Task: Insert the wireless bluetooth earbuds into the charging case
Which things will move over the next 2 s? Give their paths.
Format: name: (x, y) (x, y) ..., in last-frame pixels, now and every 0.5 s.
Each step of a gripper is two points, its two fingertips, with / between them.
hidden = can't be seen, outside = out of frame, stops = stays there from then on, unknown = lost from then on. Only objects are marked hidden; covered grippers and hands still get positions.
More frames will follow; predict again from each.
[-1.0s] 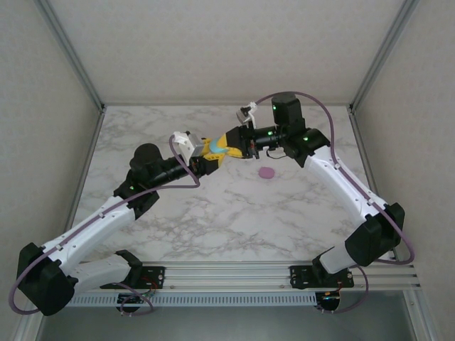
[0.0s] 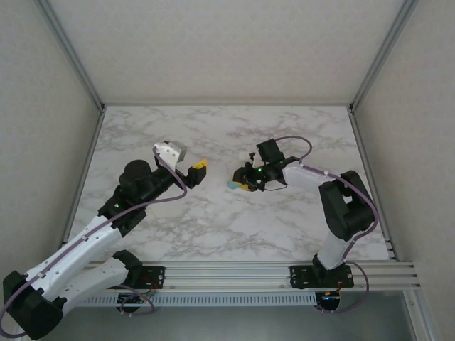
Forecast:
teal earbud charging case: (235, 184) (236, 189) (240, 192) stops
robot's left gripper: (183, 145)/(204, 159) (177, 149)/(202, 161) (159, 155)/(186, 162) (119, 170)/(146, 165) (132, 164)/(156, 162)
robot's right gripper: (231, 182)/(236, 185) (232, 187)/(237, 190) (244, 188)/(258, 192) (300, 164)/(325, 168) (294, 167)/(317, 167)

